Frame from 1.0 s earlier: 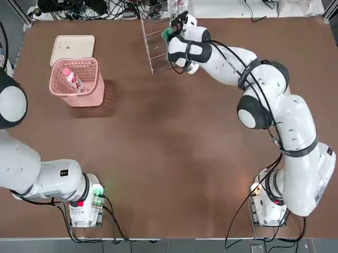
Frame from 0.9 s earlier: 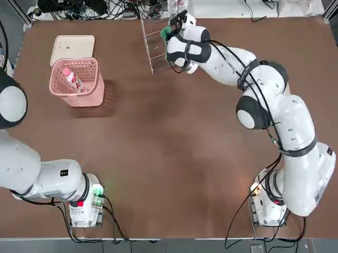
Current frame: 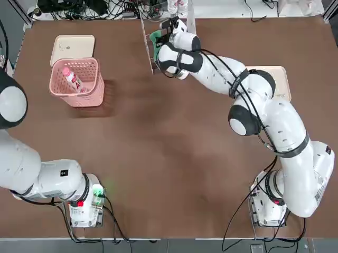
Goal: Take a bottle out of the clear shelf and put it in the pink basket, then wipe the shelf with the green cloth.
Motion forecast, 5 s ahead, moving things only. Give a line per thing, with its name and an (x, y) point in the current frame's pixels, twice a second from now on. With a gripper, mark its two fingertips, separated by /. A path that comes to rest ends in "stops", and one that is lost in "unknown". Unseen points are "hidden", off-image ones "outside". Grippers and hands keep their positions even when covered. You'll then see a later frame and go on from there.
green cloth: (157, 48) (161, 48) (167, 46) (169, 46) (169, 46) (169, 46) (167, 39) (179, 32) (209, 31) (239, 33) (263, 42)
right gripper: (156, 39)/(157, 41) (161, 37)/(162, 39) (168, 35)/(169, 37) (170, 34)/(171, 36) (169, 35)/(170, 36) (168, 35)/(169, 36) (165, 28)/(166, 30) (176, 20)/(177, 22) (204, 19)/(205, 21) (234, 21)/(235, 23) (259, 30)/(260, 32)

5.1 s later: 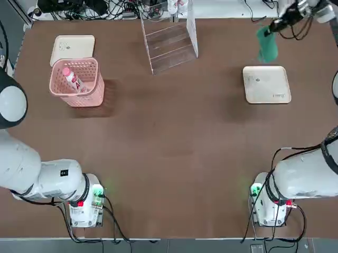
green cloth: (267, 45) (277, 55) (279, 68) (281, 79) (282, 82) stops
right gripper: (264, 33)/(265, 35) (277, 42)/(278, 44) (279, 57)/(280, 59) (281, 69)/(282, 71) (284, 72)/(285, 74) (286, 72)/(287, 75) (281, 55)/(282, 58) (271, 30)/(271, 33) outside outside outside

